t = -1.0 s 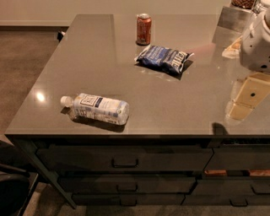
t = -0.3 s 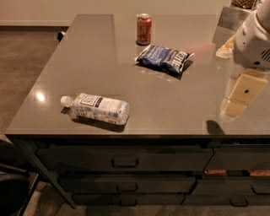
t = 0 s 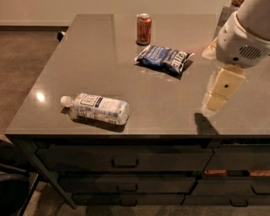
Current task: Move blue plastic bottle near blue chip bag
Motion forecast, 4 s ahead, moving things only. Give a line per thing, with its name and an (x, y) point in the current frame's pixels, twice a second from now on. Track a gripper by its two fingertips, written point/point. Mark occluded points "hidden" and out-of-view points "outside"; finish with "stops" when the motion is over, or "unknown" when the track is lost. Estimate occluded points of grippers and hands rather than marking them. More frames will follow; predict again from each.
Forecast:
clear plastic bottle with blue label: (97, 109) (97, 109) (97, 109) (97, 109) (97, 109) (101, 105) (113, 92) (133, 75) (149, 63)
robot gripper: (208, 113)/(204, 56) (170, 113)/(171, 61) (136, 120)/(142, 71) (108, 128)/(117, 81) (100, 125)/(108, 92) (103, 115)/(108, 96) (115, 100)/(120, 83) (133, 82)/(137, 66) (148, 70)/(152, 55)

